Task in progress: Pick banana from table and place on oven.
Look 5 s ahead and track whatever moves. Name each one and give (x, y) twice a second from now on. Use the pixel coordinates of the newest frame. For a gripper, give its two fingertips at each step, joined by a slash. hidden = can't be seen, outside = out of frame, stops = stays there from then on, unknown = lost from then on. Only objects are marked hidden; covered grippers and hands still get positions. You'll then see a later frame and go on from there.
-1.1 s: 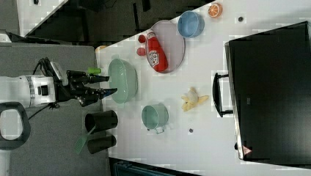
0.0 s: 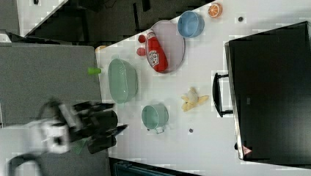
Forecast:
plush peeled banana: (193, 100) (193, 100) (193, 99) (193, 99) (191, 98) (185, 96) (181, 94) (177, 92) (189, 91) (236, 94) (251, 93)
black two-finger gripper: (115, 105)/(128, 125) (159, 99)/(170, 117) (177, 97)/(186, 112) (186, 97)/(192, 107) (189, 96)/(194, 104) (182, 95)/(187, 102) (177, 93)/(183, 101) (172, 90)/(179, 100) (183, 90)/(191, 101) (228, 95)/(235, 106) (243, 92)/(252, 109)

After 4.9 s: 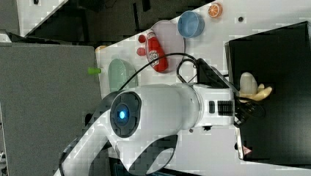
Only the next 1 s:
plush peeled banana: (251, 89) (252, 99) (252, 99)
black two-finger gripper: (243, 93)/(250, 104) (222, 90)/(235, 117) (163, 91)/(181, 116)

